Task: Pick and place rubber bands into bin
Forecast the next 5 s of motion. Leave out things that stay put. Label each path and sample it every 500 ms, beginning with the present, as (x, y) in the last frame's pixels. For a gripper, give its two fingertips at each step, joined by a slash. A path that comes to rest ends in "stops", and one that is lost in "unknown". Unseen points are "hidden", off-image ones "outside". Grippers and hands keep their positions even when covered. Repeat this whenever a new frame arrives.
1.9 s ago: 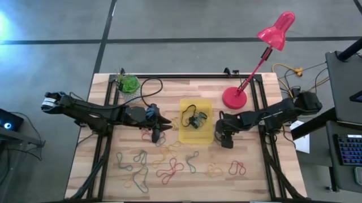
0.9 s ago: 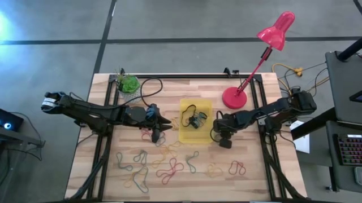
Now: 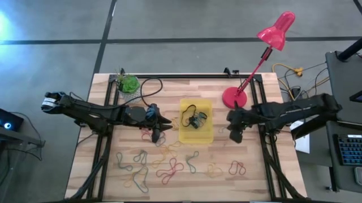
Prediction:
blue rubber band: (223, 133) (214, 126) (199, 126) stops
robot's left gripper: (172, 122)/(173, 126) (172, 122)/(173, 126) (172, 122)/(173, 126) (172, 122)/(173, 126) (169, 130)/(169, 133) (155, 133)/(155, 136) (150, 135)/(150, 139) (154, 137)/(154, 141) (154, 139)/(154, 143) (154, 139)/(154, 142) (154, 140)/(154, 140)
robot's right gripper: (227, 129)/(227, 129) (217, 123)/(217, 123) (203, 123)/(203, 123) (200, 121)/(200, 121) (200, 127)/(201, 123) (210, 131)/(210, 127) (219, 133)/(218, 131) stops

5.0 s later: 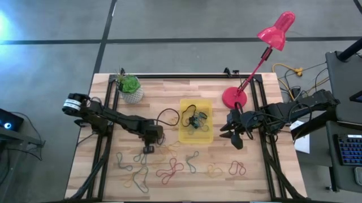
red rubber band: (153, 137) (154, 134) (160, 128) (172, 122) (186, 120) (191, 120) stops
robot's left gripper: (154, 140)/(154, 140) (155, 134)/(155, 134) (160, 125)/(160, 125) (176, 115)/(176, 115) (190, 112)/(190, 112) (190, 111)/(190, 112) (190, 115)/(190, 118) (182, 117)/(182, 120) (175, 121)/(175, 124) (174, 125)/(174, 128) (174, 125)/(174, 128)
robot's right gripper: (219, 136)/(220, 132) (219, 136)/(220, 132) (219, 135)/(219, 131) (219, 135)/(219, 131) (219, 134)/(219, 131) (219, 134)/(219, 131) (225, 146)/(224, 143) (237, 160)/(237, 158) (238, 163)/(239, 161) (240, 173)/(240, 171) (240, 171)/(242, 166)

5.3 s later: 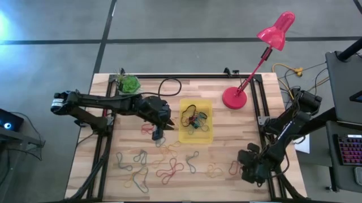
red rubber band: (237, 168) (237, 168) (237, 168) (237, 168) (237, 167) (230, 160) (219, 148) (208, 129) (202, 123) (200, 126) (200, 128)
robot's left gripper: (174, 125)/(174, 128) (174, 125)/(174, 128) (174, 125)/(174, 128) (174, 125)/(174, 128) (174, 125)/(174, 128) (174, 125)/(174, 128) (175, 124)/(175, 128) (176, 123)/(175, 126) (176, 123)/(176, 126) (175, 123)/(175, 126) (161, 130)/(161, 133)
robot's right gripper: (241, 168)/(242, 162) (239, 166)/(240, 160) (242, 168)/(243, 162) (243, 165)/(243, 163) (242, 162)/(242, 162) (238, 162)/(238, 162) (224, 147)/(224, 147) (210, 122)/(210, 122) (204, 116)/(204, 116) (201, 124)/(201, 122) (205, 126)/(206, 122)

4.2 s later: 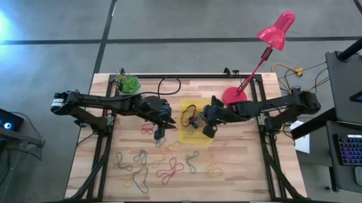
red rubber band: (148, 129) (148, 129) (148, 129) (148, 129) (148, 129) (148, 129) (148, 128) (149, 128) (155, 125) (164, 120) (176, 115)
robot's left gripper: (176, 123)/(176, 126) (174, 124)/(174, 127) (155, 132)/(156, 134) (144, 130)/(144, 132) (146, 129)/(147, 132) (147, 130)/(147, 133) (144, 132)/(145, 135) (146, 133)/(146, 133) (152, 130)/(152, 130) (163, 121)/(163, 121) (176, 107)/(176, 107)
robot's right gripper: (202, 119)/(202, 119) (201, 124)/(202, 121) (210, 130)/(211, 126) (219, 135)/(219, 131) (219, 137)/(219, 131) (218, 137)/(219, 131) (217, 136)/(218, 131) stops

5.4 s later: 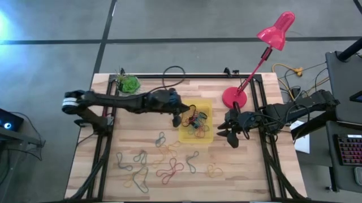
red rubber band: (188, 113) (195, 118) stops
robot's left gripper: (190, 107)/(190, 107) (196, 112)/(196, 112) (192, 114)/(192, 118) (167, 115)/(167, 119) (170, 118)/(169, 122) (171, 120)/(171, 123) (170, 121)/(170, 124) (169, 123)/(169, 126) (168, 126)/(168, 126) (169, 121)/(169, 121) (169, 121)/(169, 123)

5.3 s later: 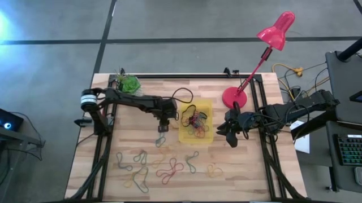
yellow rubber band: (174, 123) (174, 123) (173, 123) (173, 120) (175, 114) (182, 112) (187, 116) stops
robot's left gripper: (169, 118)/(169, 122) (168, 120)/(168, 124) (165, 126)/(165, 126) (169, 120)/(169, 120) (174, 111)/(174, 111) (183, 105)/(183, 105) (188, 113)/(188, 113) (188, 114)/(188, 117) (178, 125)/(177, 128) (166, 128)/(166, 130) (163, 130)/(163, 133)
robot's right gripper: (216, 133)/(217, 130) (216, 133)/(217, 130) (216, 132)/(217, 130) (216, 132)/(217, 130) (216, 132)/(217, 130) (216, 132)/(216, 130) (215, 131)/(216, 129) (216, 133)/(216, 130) (225, 160)/(224, 157) (216, 176)/(216, 173) (207, 173)/(206, 167)

